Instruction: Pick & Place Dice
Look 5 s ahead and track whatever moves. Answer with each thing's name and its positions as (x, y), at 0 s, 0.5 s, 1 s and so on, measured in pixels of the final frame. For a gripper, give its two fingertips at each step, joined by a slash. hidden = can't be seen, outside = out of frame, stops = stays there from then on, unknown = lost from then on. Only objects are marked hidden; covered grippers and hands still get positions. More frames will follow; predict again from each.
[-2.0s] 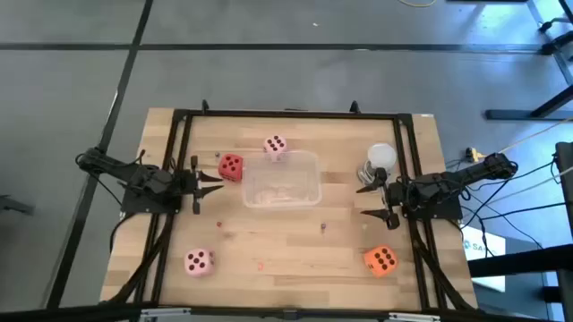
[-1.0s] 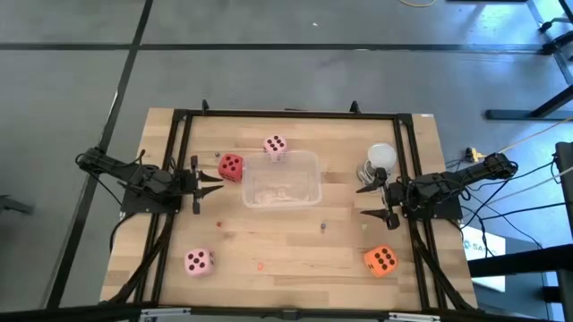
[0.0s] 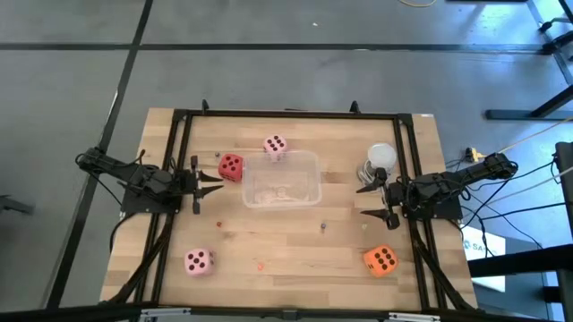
robot's left gripper: (223, 182)/(223, 186) (223, 182)/(223, 186) (221, 177)/(220, 181) (216, 160)/(215, 162) (209, 147)/(208, 147) (209, 148)/(208, 148) (212, 150)/(212, 152) (225, 153)/(225, 156) (229, 157)/(230, 161) stops
robot's right gripper: (361, 212)/(357, 193) (361, 212)/(357, 192) (361, 212)/(357, 192) (361, 212)/(357, 192) (362, 210)/(357, 191) (373, 207)/(366, 185) (379, 200)/(376, 183) (379, 208)/(376, 195) (375, 216)/(371, 203) (363, 229)/(366, 214) (361, 224)/(372, 210)

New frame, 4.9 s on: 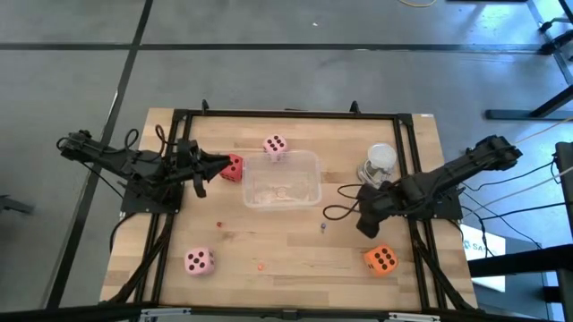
robot's right gripper: (362, 223)/(371, 208) (362, 227)/(372, 212) (361, 236)/(366, 219) (360, 237)/(363, 224) (359, 234)/(362, 228) (358, 231)/(358, 231) (357, 233)/(359, 228) (357, 229)/(362, 221) (328, 226)/(331, 216) (320, 234)/(322, 224) (320, 236)/(322, 225)

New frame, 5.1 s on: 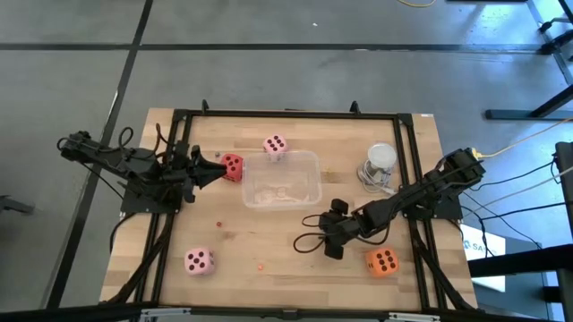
robot's right gripper: (319, 238)/(322, 224) (323, 232)/(326, 215) (321, 235)/(324, 220) (322, 230)/(323, 224) (323, 229)/(323, 227) (324, 238)/(324, 235) (324, 236)/(324, 233) (322, 224)/(322, 221) (310, 213)/(310, 211) (295, 175)/(297, 172) (285, 175)/(286, 172)

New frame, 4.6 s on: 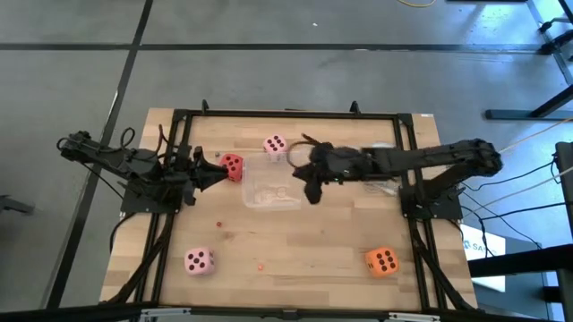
robot's left gripper: (229, 172)/(228, 175) (229, 172)/(229, 176) (229, 172)/(229, 176) (229, 171)/(229, 175) (229, 171)/(229, 175) (229, 170)/(229, 174) (251, 168)/(252, 171) (267, 172)/(267, 176) (244, 175)/(244, 178) (233, 162)/(233, 166) (233, 161)/(233, 164)
robot's right gripper: (293, 173)/(295, 171) (286, 175)/(287, 173) (288, 177)/(289, 175) (289, 179)/(290, 174) (287, 185)/(291, 171) (287, 186)/(293, 171) (277, 189)/(280, 174) (278, 187)/(281, 172) (304, 186)/(306, 172) (346, 207)/(347, 195) (381, 224)/(385, 216)

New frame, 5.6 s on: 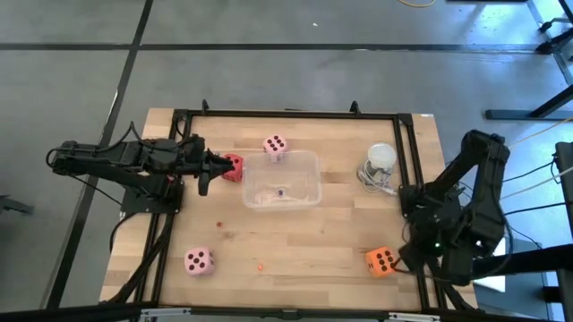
large orange die: (381, 261) (381, 261) (381, 261) (381, 262) (380, 262) (377, 263) (374, 264) (368, 262) (362, 260) (347, 239) (326, 205)
robot's right gripper: (407, 251)/(414, 246) (393, 268)/(398, 263) (389, 263)/(398, 255) (387, 263)/(402, 254) (380, 269)/(393, 262) (374, 266)/(387, 259) (374, 263)/(383, 258) (375, 265)/(382, 261) (370, 263)/(376, 260) (351, 251)/(356, 248) (326, 215)/(330, 211)

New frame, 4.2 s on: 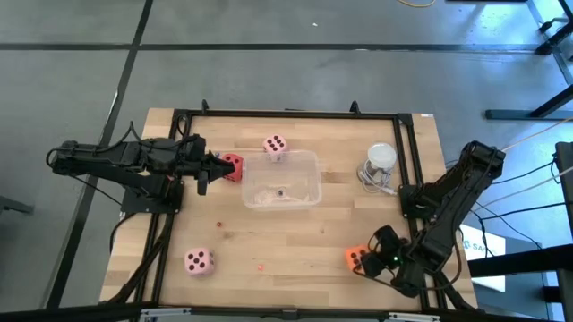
large orange die: (360, 259) (338, 225) (317, 191) (298, 166) (290, 177) (289, 182) (290, 185) (292, 188) stops
robot's left gripper: (234, 165)/(234, 168) (234, 168)/(235, 171) (235, 170)/(235, 173) (233, 184)/(232, 187) (233, 185)/(232, 188) (234, 183)/(233, 187) (234, 183)/(233, 186) (234, 183)/(233, 186) (231, 181)/(230, 185) (229, 175)/(228, 180) (230, 170)/(229, 175)
robot's right gripper: (364, 260)/(369, 257) (342, 243)/(347, 239) (319, 191)/(324, 187) (304, 168)/(308, 164) (296, 178)/(298, 174) (295, 175)/(297, 171) (293, 183)/(299, 172) (292, 186)/(299, 174) (309, 179)/(315, 168) (351, 199)/(359, 190) (374, 222)/(382, 218)

